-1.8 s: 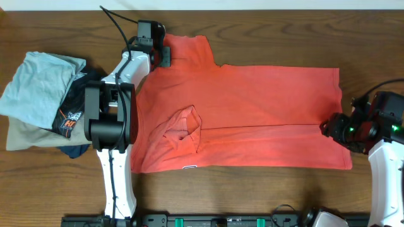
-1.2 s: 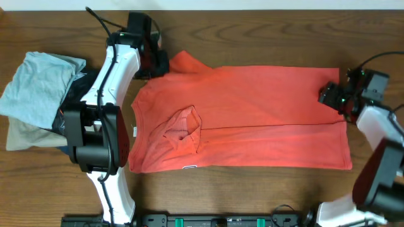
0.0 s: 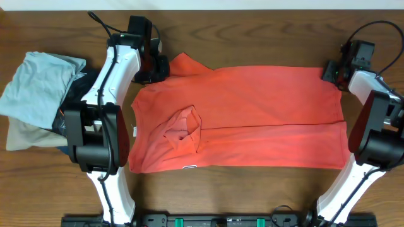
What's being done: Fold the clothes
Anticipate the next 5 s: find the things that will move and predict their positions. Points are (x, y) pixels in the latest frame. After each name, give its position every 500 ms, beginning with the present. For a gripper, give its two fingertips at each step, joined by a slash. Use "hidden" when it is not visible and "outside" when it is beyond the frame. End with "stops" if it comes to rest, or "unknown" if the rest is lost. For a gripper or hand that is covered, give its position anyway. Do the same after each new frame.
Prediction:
red t-shirt: (232, 116) (232, 116) (232, 117) (233, 133) (237, 139) (238, 141) (236, 143) (235, 143) (235, 143) (237, 142) (243, 139)
robot's left gripper: (164, 78)/(164, 78) (164, 78)/(164, 78) (160, 77)/(161, 77) (148, 96)/(148, 96) (143, 117)/(144, 117) (143, 144)/(144, 144) (139, 159)/(145, 157) (139, 151)/(152, 148) (147, 140)/(159, 137) stops
robot's right gripper: (325, 71)/(340, 75) (332, 73)/(332, 73) (338, 79)/(338, 79) (350, 108)/(350, 108) (357, 116)/(358, 116) (355, 126)/(357, 127) (350, 134)/(359, 137) (335, 127)/(356, 134) (328, 138)/(347, 145) (331, 138)/(338, 140) (349, 120)/(349, 120)

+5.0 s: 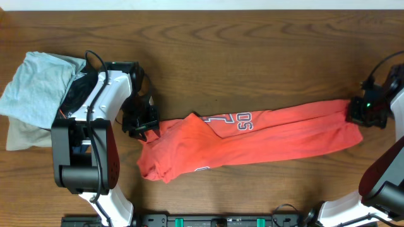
red t-shirt: (243, 139) (235, 139) (228, 141) (220, 143) (218, 143) (218, 143) (218, 143) (220, 143) (194, 135) (204, 136) (217, 137)
robot's left gripper: (147, 140)/(160, 137) (147, 140)/(160, 137) (147, 140)/(160, 137) (147, 140)/(160, 137) (147, 140)/(160, 137) (143, 146)/(164, 140) (146, 159)/(165, 154) (157, 157)/(158, 157) (130, 126)/(131, 125) (187, 118)/(187, 118) (245, 130)/(246, 130)
robot's right gripper: (348, 121)/(348, 121) (313, 117)/(313, 117) (272, 127)/(272, 127) (241, 131)/(262, 126) (243, 127)/(264, 122) (250, 132)/(272, 127) (251, 132)/(273, 126) (259, 131)/(282, 126) (291, 124)/(317, 125) (296, 124)/(323, 125) (294, 125)/(322, 126)

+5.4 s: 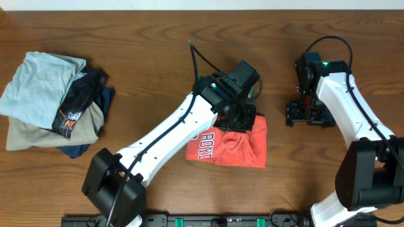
red t-shirt: (228, 139) (227, 137) (227, 137) (227, 137) (230, 137) (231, 137) (232, 137) (226, 134) (141, 83) (52, 85) (53, 92)
robot's left gripper: (245, 128)/(249, 128) (240, 130)/(254, 132) (181, 106)/(203, 105) (173, 117)/(198, 118) (182, 124)/(209, 125) (189, 122)/(214, 124) (204, 125)/(223, 126) (213, 127)/(214, 127) (137, 74)/(139, 74) (21, 96)/(25, 92) (4, 118)/(20, 88)
robot's right gripper: (293, 126)/(321, 127) (290, 126)/(318, 127) (256, 126)/(278, 125) (261, 142)/(264, 142) (264, 142)/(273, 142) (265, 142)/(274, 142) (265, 142)/(275, 142) (265, 144)/(283, 144) (281, 145)/(302, 147) stops

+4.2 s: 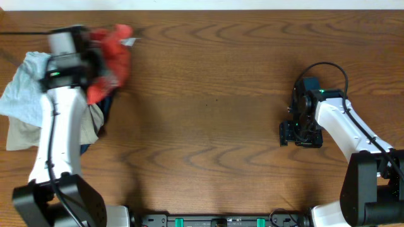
red t-shirt: (106, 62) (52, 87) (53, 92) (53, 92) (50, 92) (47, 93) stops
robot's left gripper: (91, 62)/(92, 61) (6, 116)/(18, 99) (3, 109)/(19, 79) (35, 84)/(59, 61) (53, 78)/(54, 77) (56, 80)/(58, 79) (47, 66)/(48, 65) (9, 78)/(18, 68) (8, 58)/(32, 35) (104, 82)/(132, 72) (115, 127)/(146, 118)
robot's right gripper: (282, 145)/(302, 147) (282, 147)/(303, 148) (282, 147)/(304, 148) (282, 147)/(304, 149) (282, 147)/(304, 149) (282, 147)/(304, 149) (282, 149)/(305, 150) (282, 149)/(305, 150) (277, 148)/(307, 150) (271, 142)/(300, 145) (275, 123)/(306, 124)

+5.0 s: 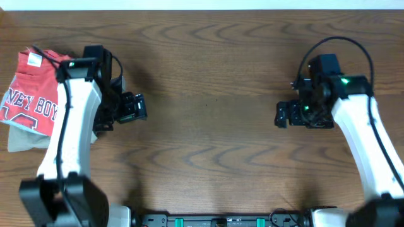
robot's left gripper: (114, 127)/(145, 118) (95, 133)/(132, 127) (96, 149)/(133, 144) (96, 149)/(133, 144) (96, 149)/(133, 144) (96, 149)/(133, 144) (96, 149)/(133, 144) (96, 149)/(133, 144) (96, 149)/(133, 144) (96, 150)/(133, 145) (93, 152)/(131, 147)
robot's right gripper: (276, 122)/(307, 123) (295, 122)/(332, 119) (299, 155)/(336, 151) (299, 155)/(336, 151) (305, 136)/(346, 128) (296, 125)/(336, 118) (286, 129)/(322, 123) stops

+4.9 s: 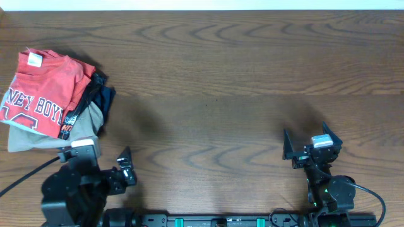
robot's left gripper: (89, 154)/(128, 149) (105, 141)/(140, 140) (106, 125)/(140, 124) (110, 129)/(143, 128) stops

